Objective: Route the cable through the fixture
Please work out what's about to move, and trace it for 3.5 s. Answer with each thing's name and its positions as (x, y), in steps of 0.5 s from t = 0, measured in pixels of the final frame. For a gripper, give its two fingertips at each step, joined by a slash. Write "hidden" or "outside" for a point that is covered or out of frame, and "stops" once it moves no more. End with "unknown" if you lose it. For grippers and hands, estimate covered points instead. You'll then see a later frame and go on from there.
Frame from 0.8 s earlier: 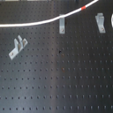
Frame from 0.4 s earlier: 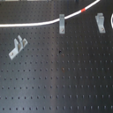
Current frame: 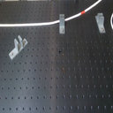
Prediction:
white cable with red band: (58, 22) (59, 22) (63, 17) (62, 20) (62, 21) (61, 21) (59, 22) (58, 21)
robot gripper: outside outside (104, 1)/(103, 0) (100, 4)/(99, 2) (96, 7)/(96, 4) (93, 8)/(93, 6) (86, 11)/(86, 8) (79, 14)/(79, 11)

